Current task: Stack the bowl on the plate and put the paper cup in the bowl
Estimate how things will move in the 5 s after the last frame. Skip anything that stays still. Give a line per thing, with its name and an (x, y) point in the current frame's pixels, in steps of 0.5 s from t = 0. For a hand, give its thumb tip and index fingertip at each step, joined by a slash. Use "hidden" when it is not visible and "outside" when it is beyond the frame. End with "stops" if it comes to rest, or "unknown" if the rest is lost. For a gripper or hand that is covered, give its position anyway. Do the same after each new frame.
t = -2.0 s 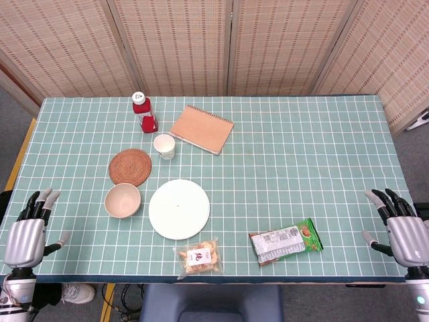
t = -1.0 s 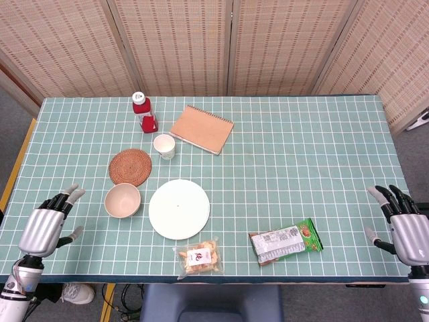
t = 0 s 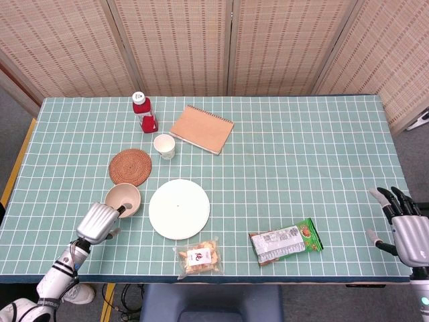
beige bowl: (123, 201) (123, 200) (128, 198) (139, 195) (162, 198) (178, 206) stops
left robot hand: (120, 229)/(131, 205) (123, 221)/(132, 204) (126, 215)/(128, 208) (131, 212)/(133, 206) (149, 213)/(153, 208) (164, 219)/(169, 212) (157, 220)/(170, 201) (143, 205)/(157, 177) (149, 182)/(161, 151) (164, 168)/(177, 135) (168, 160)/(179, 128)
right robot hand: (368, 230)/(369, 189) (369, 230)/(371, 190) (369, 231)/(371, 190) (371, 232)/(373, 191) (373, 232)/(375, 191) stops

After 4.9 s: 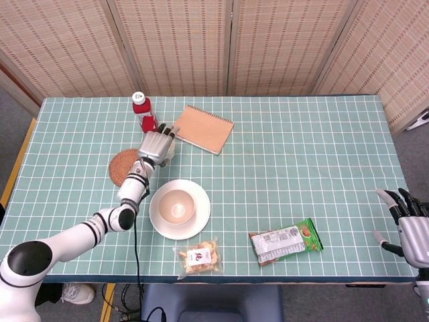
white paper cup: (165, 146) (165, 146) (165, 146) (165, 147) (164, 152) (162, 166) (168, 184) (174, 197) (176, 204) stops
left robot hand: (168, 160)/(180, 128) (167, 159)/(177, 131) (167, 158)/(175, 134) (168, 158)/(175, 136) (165, 163)/(173, 140) (161, 177)/(171, 154) (165, 195)/(178, 173) (170, 208)/(185, 187) (170, 216)/(187, 193) (153, 212)/(173, 182) (104, 206)/(112, 173)

